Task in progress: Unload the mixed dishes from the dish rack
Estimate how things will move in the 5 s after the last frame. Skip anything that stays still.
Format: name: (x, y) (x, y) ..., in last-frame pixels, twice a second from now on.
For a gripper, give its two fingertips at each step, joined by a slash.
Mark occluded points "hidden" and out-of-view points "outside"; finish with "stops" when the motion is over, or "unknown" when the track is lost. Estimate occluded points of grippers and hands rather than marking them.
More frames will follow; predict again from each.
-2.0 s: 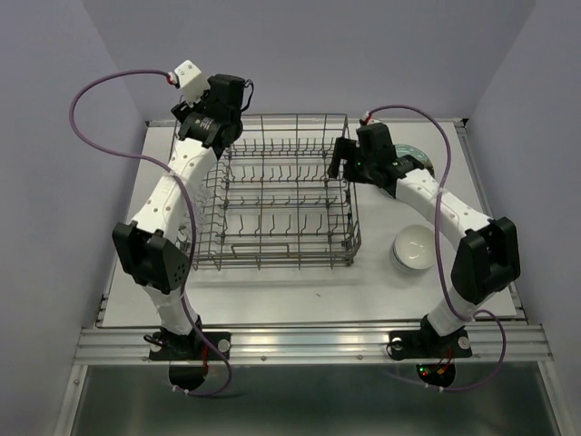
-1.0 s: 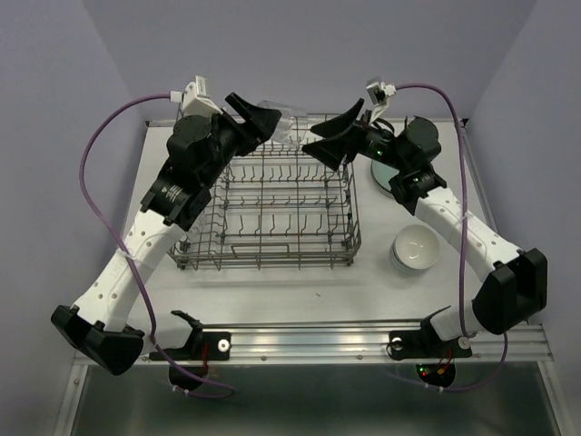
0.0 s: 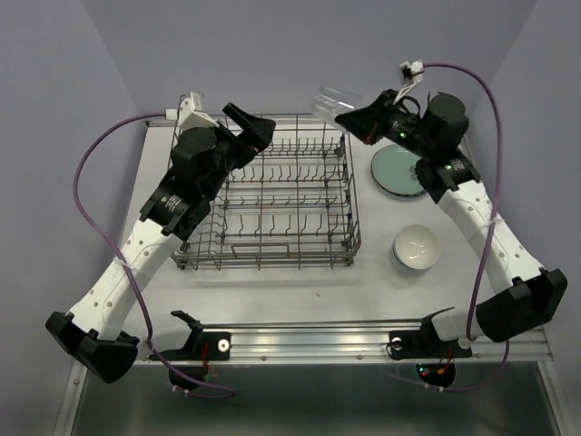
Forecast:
clear drinking glass: (336, 108) (414, 178) (400, 192) (392, 207) stops
robot's left gripper: (247, 139)/(271, 120) (213, 147)/(243, 128) (201, 156)/(231, 137) (194, 159)/(223, 140) (197, 162)/(226, 144) (197, 167)/(226, 150) (192, 174)/(221, 158) (193, 182)/(220, 167) (190, 188)/(214, 172) (190, 191)/(213, 173) (190, 196)/(212, 178)
robot's right gripper: (337, 115)/(337, 115) (401, 169)/(402, 169) (388, 195)/(389, 195) (380, 212)/(381, 212) (368, 201)/(390, 201) (363, 156)/(394, 161) (348, 187)/(361, 189) (348, 189)/(349, 189) stops

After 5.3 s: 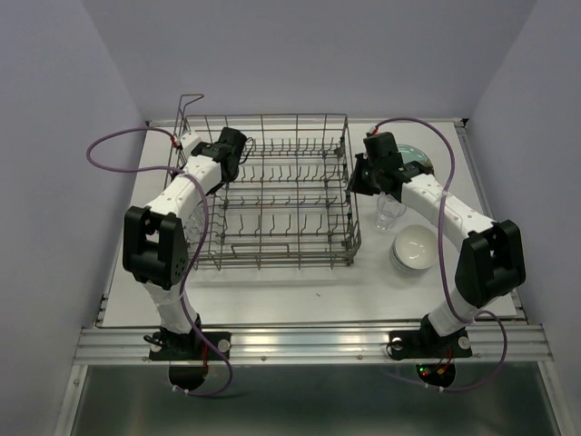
clear drinking glass: hidden hidden hidden hidden hidden hidden hidden (271, 117) (300, 125) (311, 122) (378, 119)
robot's left gripper: (190, 198)/(211, 180) (185, 201)/(204, 182) (187, 201)/(203, 184) (187, 199)/(203, 183) (186, 186)/(203, 169) (187, 170)/(206, 152) (202, 131)/(227, 113) (253, 122)/(275, 110) (285, 132)/(303, 121) (294, 127)/(309, 115) (255, 141)/(278, 124)
robot's right gripper: (346, 189)/(347, 189) (346, 189)/(346, 189) (345, 189)/(346, 189) (345, 189)/(345, 189) (344, 189)/(345, 189) (342, 189)/(346, 190) (330, 165)/(357, 169) (315, 153)/(328, 141) (306, 146)/(308, 138) (308, 135)/(308, 135) (362, 123)/(363, 123)

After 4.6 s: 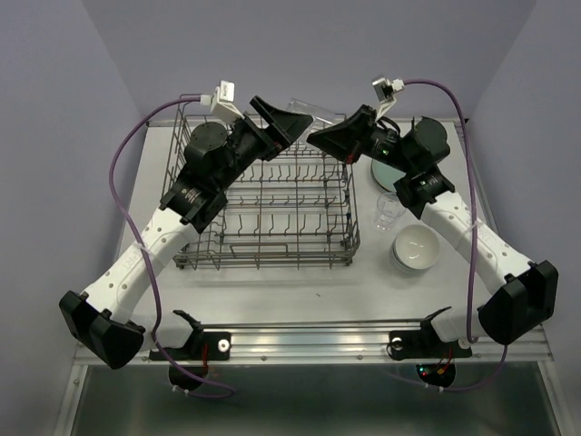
clear drinking glass: (312, 121) (394, 118) (444, 170) (460, 203) stops
robot's left gripper: (291, 130)/(310, 117) (236, 139)/(259, 120) (211, 142)/(238, 124) (201, 141)/(229, 123) (199, 146)/(227, 128) (195, 149)/(224, 131) (184, 172)/(214, 155) (178, 198)/(207, 180) (175, 210)/(204, 191) (191, 212)/(220, 195) (193, 223)/(216, 201)
robot's right gripper: (309, 134)/(309, 134) (386, 125)/(387, 125) (461, 180)/(463, 180) (454, 203)/(456, 203) (444, 204)/(455, 205) (443, 181)/(475, 187) (388, 141)/(418, 144) (340, 175)/(365, 176) (350, 186)/(350, 186) stops

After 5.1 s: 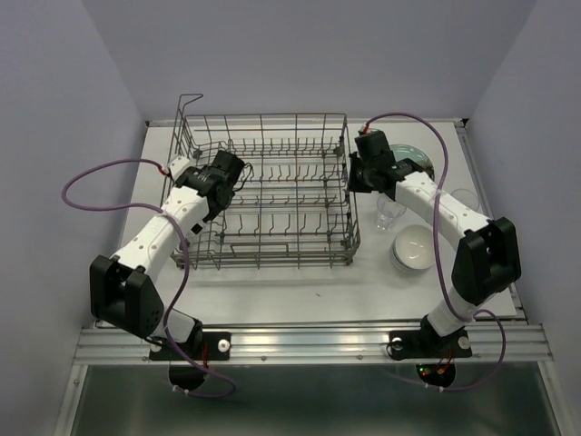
clear drinking glass: (189, 223) hidden hidden hidden hidden hidden hidden (272, 130) (299, 132) (301, 131) (338, 134)
robot's left gripper: (194, 224)/(216, 201) (196, 232)/(214, 209) (185, 231)/(199, 207) (181, 229)/(192, 209) (181, 223)/(194, 203) (182, 197)/(197, 175) (212, 153)/(235, 134) (249, 128)/(273, 116) (283, 137)/(301, 128) (286, 134)/(299, 123) (277, 143)/(293, 128)
robot's right gripper: (347, 187)/(348, 187) (347, 187)/(347, 187) (346, 187)/(347, 187) (346, 187)/(346, 187) (346, 187)/(346, 187) (346, 187)/(346, 187) (325, 177)/(353, 177) (321, 163)/(344, 151) (302, 164)/(312, 145) (304, 144)/(304, 143) (316, 136)/(317, 136)

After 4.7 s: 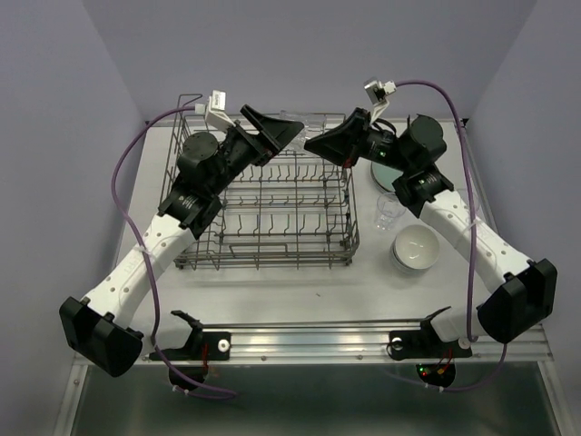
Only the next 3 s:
clear drinking glass: (302, 130) (369, 137) (410, 168) (437, 202) (436, 217) stops
robot's left gripper: (286, 136)/(301, 123) (245, 140)/(262, 121) (213, 134)/(235, 114) (214, 138)/(236, 120) (207, 138)/(230, 120) (204, 138)/(226, 120) (196, 137)/(219, 117)
robot's right gripper: (305, 142)/(306, 141) (354, 138)/(356, 138) (422, 178)/(424, 178) (423, 203)/(425, 204) (423, 219)/(425, 220) (422, 224)/(424, 224) (415, 219)/(431, 224)

